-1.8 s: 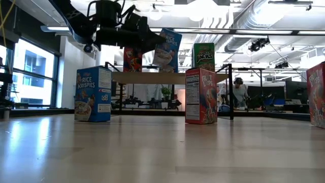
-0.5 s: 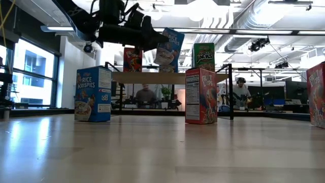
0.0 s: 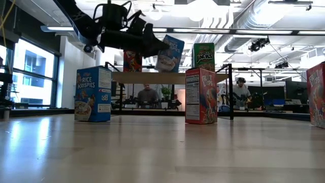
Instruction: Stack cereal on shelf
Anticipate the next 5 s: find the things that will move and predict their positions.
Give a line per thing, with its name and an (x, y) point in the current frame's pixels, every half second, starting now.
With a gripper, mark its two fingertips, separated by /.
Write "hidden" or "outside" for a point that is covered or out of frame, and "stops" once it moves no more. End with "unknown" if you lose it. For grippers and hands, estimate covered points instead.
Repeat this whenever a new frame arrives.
robot's left gripper: (166, 52)/(170, 48) (168, 55)/(171, 51) (165, 54)/(170, 49) (161, 46)/(165, 41) (156, 16)/(160, 10) (173, 26)/(179, 20) (179, 48)/(185, 44) (177, 59)/(183, 55) (174, 61)/(180, 57) (175, 55)/(181, 51) (169, 33)/(174, 26)

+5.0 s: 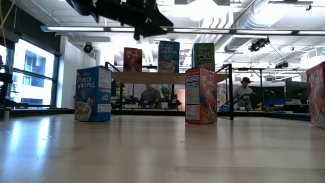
robot's left gripper: (169, 33)/(174, 26) (156, 18)/(162, 11) (149, 12)/(155, 1) outside outside (135, 5)/outside (132, 14)/(137, 4) stops
robot's right gripper: outside outside outside outside outside outside/(198, 7) (204, 21)/(194, 28) (205, 49)/(194, 53) (207, 68)/(196, 69) (212, 73)/(200, 74) (211, 77)/(199, 77)

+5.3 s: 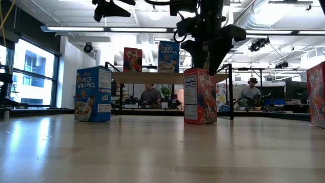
red Froot Loops box: (200, 96) (201, 96) (202, 96) (202, 95) (202, 94) (192, 80) (167, 46) (158, 36) (153, 35) (155, 38) (155, 38)
robot's left gripper: (132, 15)/(136, 5) (132, 14)/(136, 5) (132, 15)/(136, 5) (129, 17)/(135, 9) (132, 16)/(137, 7) (135, 12)/(138, 3) (136, 6)/outside outside (146, 15)/(145, 3) (149, 26)/(149, 15) (148, 28)/(150, 17)
robot's right gripper: (211, 75)/(199, 76) (211, 79)/(199, 79) (210, 78)/(203, 79) (211, 78)/(205, 79) (210, 77)/(205, 78) (201, 64)/(199, 67) (181, 30)/(182, 36) (172, 22)/(174, 29) (169, 22)/(172, 28) stops

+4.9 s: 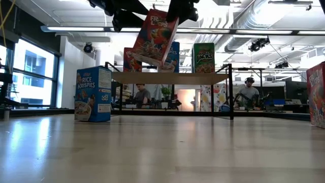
red Froot Loops box: (155, 38) (154, 38) (152, 37) (150, 36) (147, 34) (147, 35) (147, 35) (148, 33) (152, 29) (156, 23) (158, 18)
robot's left gripper: (149, 26)/(149, 15) (150, 25)/(153, 13) (149, 30)/(151, 16) (150, 29)/(152, 13) (151, 28)/(154, 11) (151, 26)/(153, 12) (152, 23)/(153, 13) (153, 20)/(154, 10) (154, 18)/(155, 8) (157, 11)/(158, 1) (157, 5)/outside
robot's right gripper: (169, 22)/(172, 28) (169, 21)/(171, 28) (169, 21)/(171, 28) (162, 17)/(164, 24) (161, 16)/(163, 23) (161, 16)/(163, 23) (161, 16)/(163, 23) (160, 13)/(163, 23) outside outside outside

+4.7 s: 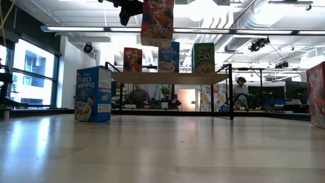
red Froot Loops box: (157, 19) (158, 17) (160, 15) (158, 13) (154, 19) (143, 24) (131, 26) (130, 34) (129, 42) (133, 44) (134, 49)
robot's left gripper: (157, 10)/outside (157, 2)/outside (157, 3)/outside (155, 4)/outside (152, 5)/outside (146, 18)/(148, 11) (128, 13)/(129, 7) (126, 21)/(127, 17) (130, 31)/(130, 27) (135, 32)/(135, 28) (135, 39)/(136, 35)
robot's right gripper: outside outside outside (254, 2)/(249, 15) (261, 15)/(256, 28) (257, 34)/(252, 47) (257, 43)/(252, 55) stops

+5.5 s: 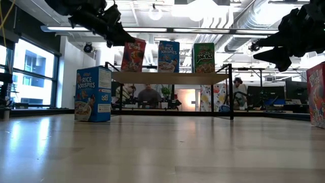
robot's left gripper: (134, 45)/(135, 41) (134, 48)/(135, 45) (131, 51)/(133, 46) (129, 41)/(131, 36) (132, 24)/(134, 18) (141, 28)/(144, 22) (146, 36)/(149, 31) (147, 37)/(150, 32) (150, 44)/(153, 40) (148, 49)/(151, 45) (148, 46)/(151, 42)

